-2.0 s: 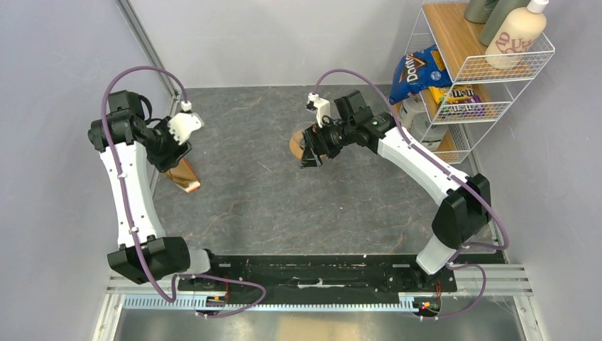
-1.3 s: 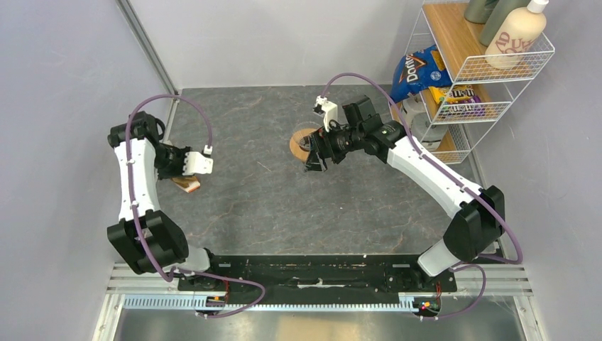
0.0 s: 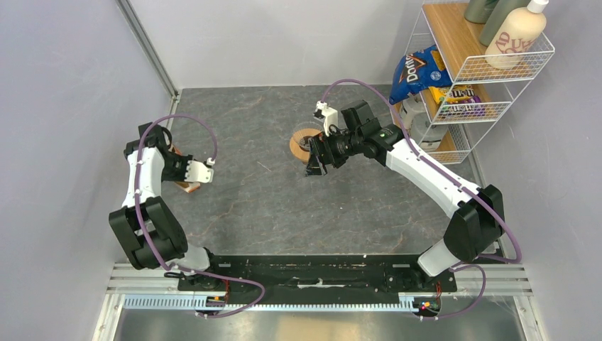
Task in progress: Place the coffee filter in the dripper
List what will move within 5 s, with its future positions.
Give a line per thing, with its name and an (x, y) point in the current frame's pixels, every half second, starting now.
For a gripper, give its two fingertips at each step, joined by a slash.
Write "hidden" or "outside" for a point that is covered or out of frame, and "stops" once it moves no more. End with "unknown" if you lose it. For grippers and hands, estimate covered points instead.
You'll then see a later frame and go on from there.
brown paper coffee filter: (182, 177) (182, 177) (182, 177) (182, 177) (182, 177) (181, 182) (180, 187) (200, 180) (243, 165) (281, 154) (297, 160)
robot's left gripper: (179, 173)/(178, 178) (179, 170)/(178, 177) (179, 171)/(178, 178) (179, 173)/(179, 174) (181, 175)/(181, 175) (182, 176)/(182, 176) (188, 176)/(188, 176) (189, 181)/(189, 181) (229, 157)/(229, 157) (268, 150)/(268, 150) (283, 152)/(283, 152)
robot's right gripper: (305, 174)/(320, 164) (305, 174)/(319, 164) (305, 174)/(319, 164) (305, 174)/(319, 164) (304, 174)/(319, 165) (304, 175)/(318, 166) (304, 176)/(318, 167) (303, 178)/(315, 167) (293, 168)/(303, 152) (305, 166)/(312, 140) (302, 169)/(304, 154)

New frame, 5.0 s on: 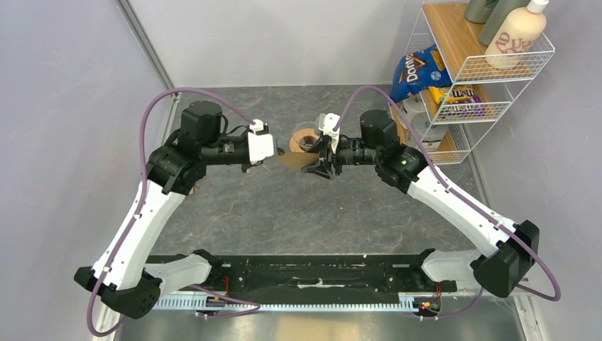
brown paper coffee filter: (297, 160) (297, 153) (299, 175) (299, 177) (297, 182) (296, 187) stops
robot's left gripper: (284, 152)/(284, 152) (285, 135)/(291, 149) (263, 158)/(267, 178) (270, 165)/(272, 180) (269, 160)/(270, 183) (284, 171)/(283, 193) (283, 177)/(282, 197) (281, 178)/(280, 195) (280, 177)/(280, 194) (283, 179)/(282, 194) (286, 187)/(286, 195)
robot's right gripper: (302, 169)/(304, 155) (303, 158)/(303, 158) (308, 177)/(308, 177) (305, 173)/(305, 173) (304, 180)/(304, 180) (301, 184)/(301, 184) (301, 183)/(301, 183) (301, 184)/(301, 184) stops

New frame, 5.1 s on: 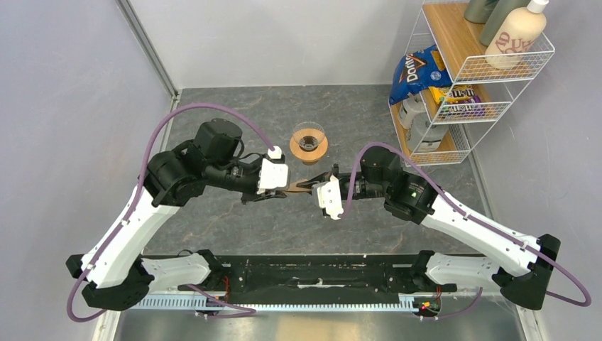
brown paper coffee filter: (293, 187) (293, 175) (286, 149) (297, 157) (295, 152) (293, 147) (296, 156) (296, 168) (293, 176) (289, 178) (288, 169)
robot's left gripper: (287, 190)/(287, 195) (290, 182)/(290, 182) (282, 151)/(282, 151) (293, 165)/(293, 165) (300, 167)/(300, 167) (294, 159)/(294, 162) (258, 160)/(263, 174) (262, 158)/(265, 183) (271, 165)/(272, 184) (281, 174)/(281, 184) (281, 162)/(281, 162)
robot's right gripper: (297, 186)/(297, 186) (296, 187)/(296, 172) (313, 173)/(318, 157) (307, 154)/(308, 150) (296, 160)/(296, 160) (298, 152)/(298, 152) (319, 149)/(319, 149) (317, 162)/(317, 162) (313, 168)/(313, 168) (310, 169)/(310, 169) (304, 165)/(304, 165)

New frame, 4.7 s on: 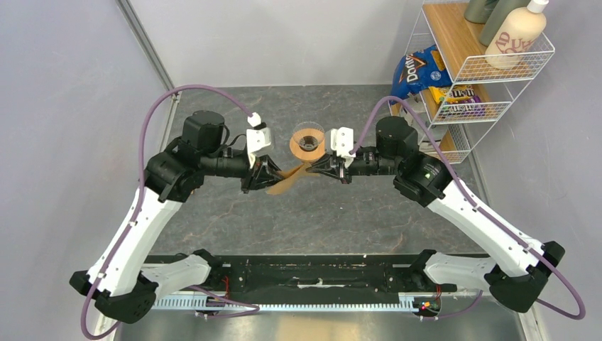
brown paper coffee filter: (288, 178) (288, 163) (291, 154) (295, 150) (297, 151) (299, 154) (301, 154) stops
robot's left gripper: (285, 177)/(286, 180) (281, 160)/(281, 160) (267, 152)/(267, 152) (208, 184)/(208, 184) (172, 210)/(172, 210) (176, 200)/(176, 200) (180, 192)/(180, 192) (181, 193)/(181, 193) (179, 187)/(182, 191) (175, 179)/(187, 197) (188, 178)/(203, 198)
robot's right gripper: (307, 168)/(307, 168) (304, 159)/(304, 159) (310, 152)/(310, 152) (312, 148)/(312, 148) (312, 153)/(312, 153) (313, 155)/(313, 155) (317, 158)/(317, 158) stops

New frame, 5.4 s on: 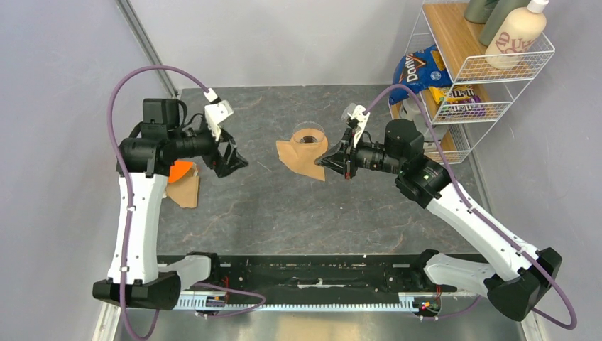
brown paper coffee filter: (301, 158) (296, 143) (294, 129) (297, 142) (301, 166) (306, 175) (311, 185) (307, 189) stops
robot's left gripper: (233, 139)/(247, 161) (274, 152)/(280, 171) (292, 138)/(292, 138) (290, 150)/(290, 150) (289, 183)/(289, 183) (295, 181)/(295, 181) (275, 173)/(275, 190) (287, 175)/(287, 184) (289, 183)/(289, 183) stops
robot's right gripper: (316, 160)/(316, 160) (313, 147)/(313, 147) (311, 136)/(311, 136) (314, 152)/(323, 131) (316, 173)/(316, 146) (307, 173)/(307, 173) (316, 182)/(316, 182) (310, 186)/(310, 186) stops

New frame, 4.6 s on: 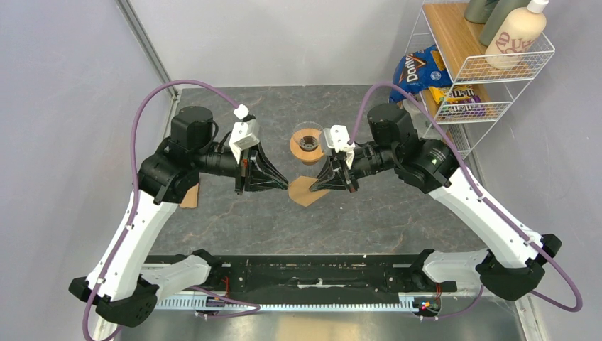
brown paper coffee filter: (307, 191) (305, 193) (303, 190) (301, 189) (299, 190) (298, 176) (296, 136) (295, 110) stops
robot's left gripper: (289, 184)/(289, 185) (291, 187)/(291, 189) (296, 187)/(296, 189) (298, 186)/(298, 186) (307, 180)/(306, 191) (308, 187)/(308, 187) (304, 123)/(304, 123) (301, 112)/(301, 112) stops
robot's right gripper: (310, 188)/(310, 188) (308, 190)/(308, 190) (305, 187)/(305, 187) (320, 196)/(320, 196) (315, 194)/(315, 194) (315, 187)/(315, 183) (315, 147)/(332, 127) (298, 130)/(316, 114) (297, 124)/(315, 107) (304, 120)/(318, 108) (303, 118)/(322, 101)

